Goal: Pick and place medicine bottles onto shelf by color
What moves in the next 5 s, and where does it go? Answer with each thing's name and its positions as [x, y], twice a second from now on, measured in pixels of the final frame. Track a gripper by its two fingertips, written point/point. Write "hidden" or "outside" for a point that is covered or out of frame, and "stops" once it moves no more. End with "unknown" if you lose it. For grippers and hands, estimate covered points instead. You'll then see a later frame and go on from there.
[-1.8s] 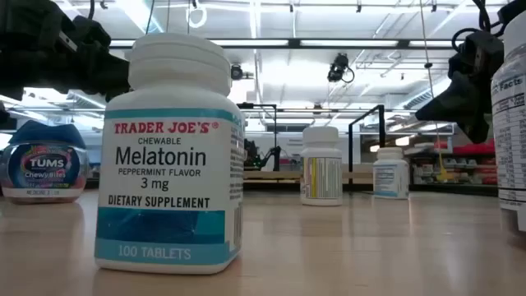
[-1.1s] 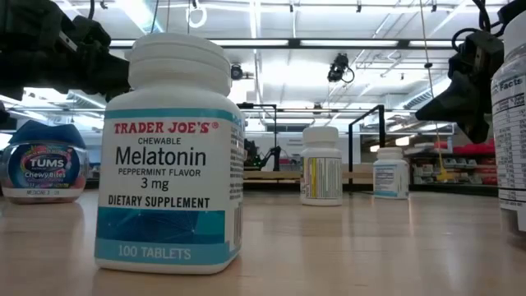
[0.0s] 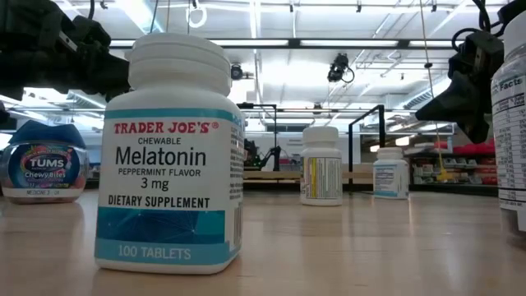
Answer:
robot's left gripper: [152, 76]/[150, 74] [152, 76]/[150, 73] [152, 75]/[150, 74] [159, 25]/[158, 22] outside outside outside outside outside [151, 52]/[155, 33] [130, 82]/[133, 72]
robot's right gripper: [416, 118]/[416, 119] [416, 118]/[416, 119] [416, 118]/[416, 119] [416, 118]/[416, 119] [402, 83]/[402, 84] [383, 20]/[383, 21] [352, 46]/[353, 47] [328, 13]/[329, 14] [343, 30]/[344, 32] [367, 40]/[375, 51] [380, 37]/[389, 47]

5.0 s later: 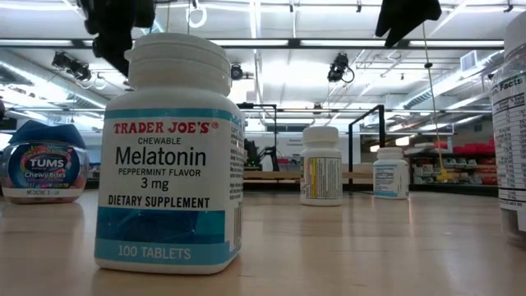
robot's left gripper: [130, 82]/[133, 72] [128, 108]/[130, 102] [130, 109]/[134, 102] [141, 108]/[145, 101] [138, 108]/[143, 101] [136, 109]/[145, 101] [133, 108]/[148, 100] [134, 109]/[145, 101] [123, 136]/[128, 138] [148, 145]/[151, 147] [145, 157]/[148, 158]
robot's right gripper: [380, 37]/[389, 47] [389, 33]/[399, 44] [388, 33]/[398, 42] [385, 33]/[395, 41] [387, 33]/[397, 42] [383, 33]/[393, 40] [380, 32]/[390, 39] [380, 32]/[391, 39] [380, 32]/[393, 40] stops

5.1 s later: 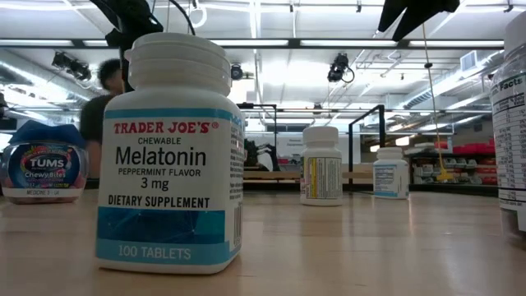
robot's left gripper: [141, 157]/[143, 159] [131, 161]/[133, 163] [133, 161]/[135, 162] [113, 156]/[112, 154] [174, 77]/[175, 67] [232, 70]/[233, 65] [227, 129]/[229, 129] [232, 134]/[230, 135] [222, 140]/[220, 141] [217, 144]/[215, 145] [216, 146]/[214, 147]

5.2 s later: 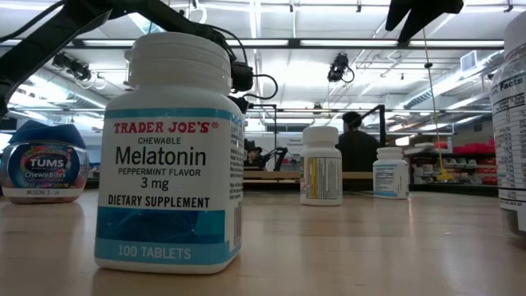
robot's left gripper: [218, 146]/[216, 147] [218, 146]/[216, 147] [222, 133]/[221, 134] [222, 112]/[223, 110] [230, 55]/[237, 45] [167, 29]/[172, 13] [102, 53]/[100, 35] [72, 50]/[56, 25] [82, 48]/[69, 23] [82, 48]/[79, 22] [81, 48]/[81, 23]
robot's right gripper: [390, 32]/[403, 43] [390, 32]/[403, 43] [390, 31]/[403, 43] [391, 32]/[403, 43] [399, 28]/[406, 41] [399, 28]/[406, 41] [391, 24]/[399, 38] [386, 47]/[395, 65] stops

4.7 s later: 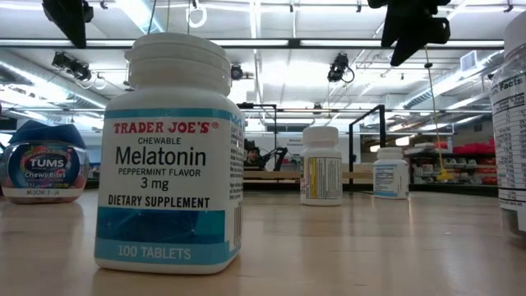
TUMS bottle with blue lid: [45, 164] [45, 164] [45, 164] [45, 164] [45, 164] [49, 164] [56, 164] [60, 164] stops
robot's left gripper: [82, 48]/[80, 23] [80, 49]/[83, 23] [80, 52]/[78, 30] [62, 75]/[51, 55] [33, 122]/[20, 113] [38, 150]/[24, 143] [62, 153]/[40, 149] [66, 152]/[44, 149] [75, 150]/[45, 146] [77, 149]/[54, 144] [77, 149]/[55, 144]
robot's right gripper: [386, 48]/[396, 66] [386, 48]/[396, 66] [386, 48]/[396, 66] [383, 47]/[395, 65] [373, 46]/[391, 64] [373, 46]/[392, 64] [372, 46]/[391, 65] [365, 52]/[383, 67] [368, 66]/[385, 77] [401, 120]/[420, 124] [381, 136]/[409, 141]

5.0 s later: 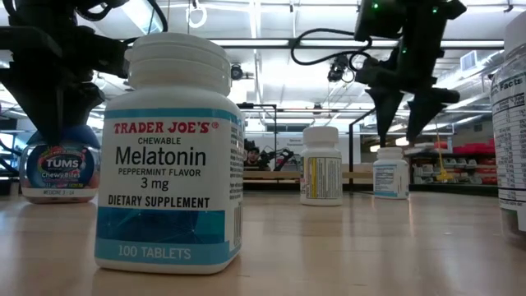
small white bottle with blue label: [390, 173] [392, 173] [393, 173] [393, 173] [393, 173] [384, 165] [348, 128] [301, 102] [266, 110] [272, 128] hidden
robot's left gripper: [77, 149]/[55, 144] [76, 149]/[56, 144] [76, 149]/[56, 144] [76, 149]/[56, 144] [76, 149]/[56, 144] [76, 149]/[56, 144] [76, 149]/[56, 144] [76, 149]/[56, 144] [70, 150]/[50, 143] [69, 150]/[50, 143] [65, 151]/[51, 143]
robot's right gripper: [381, 136]/[409, 141] [385, 155]/[415, 160] [369, 150]/[398, 157] [374, 153]/[403, 159] [382, 155]/[402, 159] [378, 153]/[397, 158] [348, 117]/[363, 127] [303, 80]/[317, 91] [252, 86]/[266, 94] [284, 121]/[296, 123] [324, 135]/[336, 134]

